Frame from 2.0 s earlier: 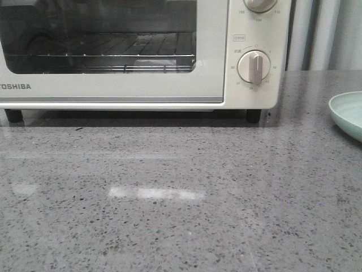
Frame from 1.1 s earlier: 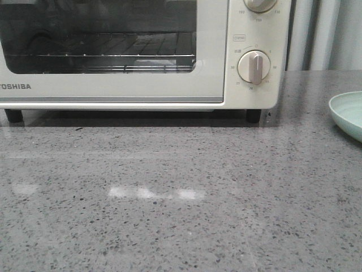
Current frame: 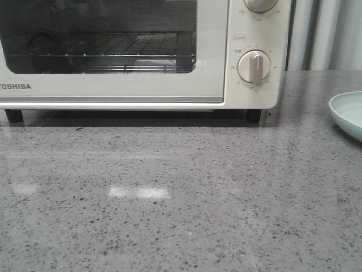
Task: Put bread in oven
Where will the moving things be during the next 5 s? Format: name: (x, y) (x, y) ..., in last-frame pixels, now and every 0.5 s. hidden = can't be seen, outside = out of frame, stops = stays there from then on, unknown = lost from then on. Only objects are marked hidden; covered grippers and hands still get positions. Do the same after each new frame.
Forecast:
oven door with glass window: (112, 50) (112, 50) (112, 50) (112, 50) (112, 50) (112, 50) (112, 50) (113, 69) (113, 145) stops
wire oven rack: (109, 45) (109, 45) (109, 45) (109, 45) (109, 45) (109, 45) (109, 44) (109, 44) (110, 61) stops

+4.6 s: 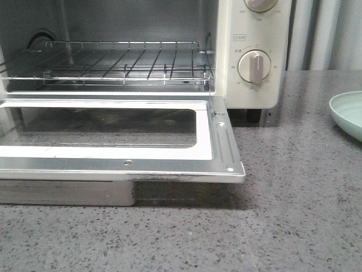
golden croissant bread: hidden hidden hidden hidden hidden (249, 29) (211, 25) (163, 19) (138, 20) (146, 30) (155, 40)

